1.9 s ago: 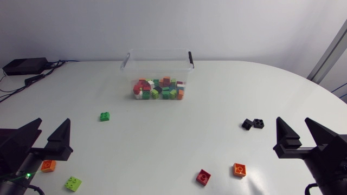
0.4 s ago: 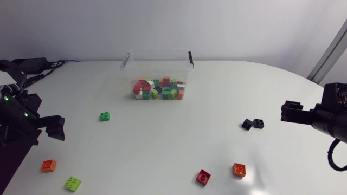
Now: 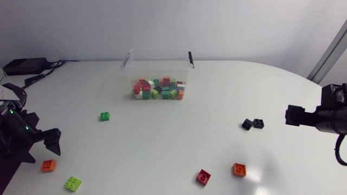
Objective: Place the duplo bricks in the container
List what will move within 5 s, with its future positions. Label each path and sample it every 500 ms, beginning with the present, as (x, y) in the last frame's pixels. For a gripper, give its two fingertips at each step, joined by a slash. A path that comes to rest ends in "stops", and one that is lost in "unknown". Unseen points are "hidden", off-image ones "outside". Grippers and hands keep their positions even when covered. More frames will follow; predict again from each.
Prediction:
orange duplo brick: (48, 166) (48, 166) (48, 166) (59, 140) (71, 114) (84, 90) (104, 74) (124, 58) (139, 55) (145, 73) (149, 84)
black duplo brick: (259, 123) (259, 123) (259, 123) (259, 123) (259, 123) (257, 121) (250, 108) (242, 95) (228, 75) (206, 53) (187, 37)
robot's left gripper: (36, 164)/(63, 156) (42, 171)/(64, 163) (47, 169)/(60, 165) (53, 156)/(62, 155) (67, 124)/(76, 124) (84, 86)/(92, 87) (95, 67)/(103, 68) (122, 45)/(130, 46) (135, 52)/(146, 54) (100, 47)/(120, 49) (77, 77)/(95, 82)
robot's right gripper: (282, 118)/(311, 124) (284, 120)/(312, 127) (283, 122)/(311, 127) (273, 130)/(297, 134) (254, 123)/(272, 124) (249, 123)/(264, 122) (254, 125)/(263, 125) (247, 105)/(254, 105) (222, 74)/(230, 73) (200, 45)/(208, 44) (181, 37)/(188, 35)

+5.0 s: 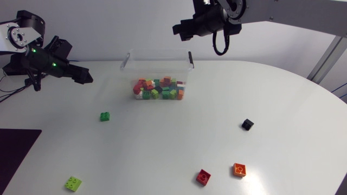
black duplo brick: (186, 36) (178, 55) (176, 87) stops
green duplo brick: (105, 116) (105, 116) (104, 116) (104, 116) (103, 116) (100, 103) (115, 74) (124, 60) (131, 56) (137, 71) (140, 83)
black duplo brick: (247, 125) (247, 125) (247, 125) (247, 125) (247, 125) (247, 125) (247, 125) (248, 125) (242, 112) (221, 79) (194, 51)
robot's left gripper: (77, 78)/(95, 83) (88, 90)/(99, 103) (96, 100)/(98, 115) (104, 111)/(104, 125) (107, 115)/(107, 121) (101, 104)/(102, 110) (115, 72)/(119, 78) (122, 56)/(128, 60) (131, 53)/(137, 55) (126, 52)/(141, 55) (86, 44)/(109, 47)
robot's right gripper: (180, 36)/(187, 35) (170, 47)/(185, 44) (180, 47)/(201, 42) (199, 78)/(221, 71) (221, 103)/(242, 96) (242, 119)/(261, 113) (240, 127)/(255, 122) (243, 128)/(252, 124) (242, 120)/(246, 118) (217, 83)/(222, 81) (188, 56)/(194, 54)

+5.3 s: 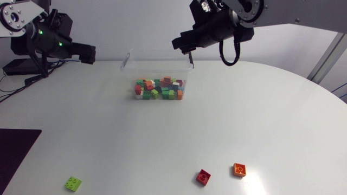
black duplo brick: (180, 45) (166, 45) (165, 49) (181, 86) stops
lime green duplo brick: (73, 184) (73, 184) (73, 184) (73, 184) (73, 184) (73, 185) (85, 158) (110, 108) (127, 66) (139, 54) (145, 70)
robot's left gripper: (72, 59)/(97, 64) (63, 100)/(86, 108) (63, 126)/(84, 137) (63, 161)/(80, 176) (64, 177)/(80, 189) (71, 183)/(77, 188) (83, 158)/(89, 162) (106, 107)/(113, 110) (124, 66)/(131, 67) (137, 50)/(144, 50) (136, 52)/(152, 54)
robot's right gripper: (179, 50)/(185, 48) (169, 48)/(174, 47) (168, 50)/(175, 48) (175, 47)/(195, 42) (195, 79)/(218, 72) (208, 145)/(227, 128) (202, 185)/(215, 161) (199, 190)/(209, 170) (204, 173)/(209, 165) (193, 130)/(199, 124) (186, 80)/(194, 76)

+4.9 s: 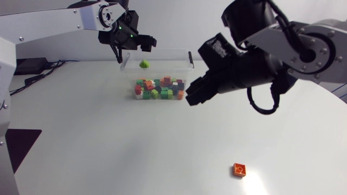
lime green duplo brick: (144, 64) (146, 90) stops
red duplo brick: hidden (181, 54) (175, 46) (166, 41) (163, 82) stops
orange duplo brick: (239, 170) (239, 170) (239, 170) (239, 170) (239, 170) (239, 170) (239, 170) (239, 170) (239, 170) (236, 162) (223, 121)
robot's left gripper: (137, 50)/(151, 52) (111, 42)/(134, 45) (91, 55)/(116, 60) (77, 63)/(104, 71) (62, 85)/(89, 94) (52, 103)/(80, 113) (54, 118)/(82, 128) (55, 120)/(84, 128) (53, 121)/(82, 127) (43, 121)/(74, 125) (38, 123)/(70, 125)
robot's right gripper: (188, 95)/(195, 90) (176, 54)/(184, 51) (172, 45)/(179, 43) (164, 41)/(170, 40) (165, 54)/(184, 49) (198, 86)/(217, 73) (223, 143)/(234, 122) (240, 178)/(243, 153) (241, 186)/(241, 161) (242, 182)/(242, 172) (229, 148)/(231, 138)

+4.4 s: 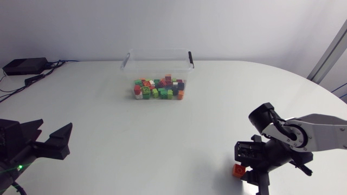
orange duplo brick: (239, 171) (225, 130) (212, 88) (193, 52) (176, 42) (169, 50) (169, 68) (170, 83) stops
robot's left gripper: (45, 123)/(76, 127) (39, 123)/(71, 126) (34, 121)/(67, 123) (34, 121)/(67, 122) (36, 120)/(68, 122) stops
robot's right gripper: (242, 183)/(241, 170) (233, 156)/(234, 147) (210, 104)/(214, 97) (190, 62)/(196, 57) (170, 43)/(177, 40) (165, 52)/(172, 49) (175, 39)/(194, 32) (236, 17)/(265, 8) (276, 42)/(311, 35) (285, 75)/(323, 70) (284, 99)/(320, 96)

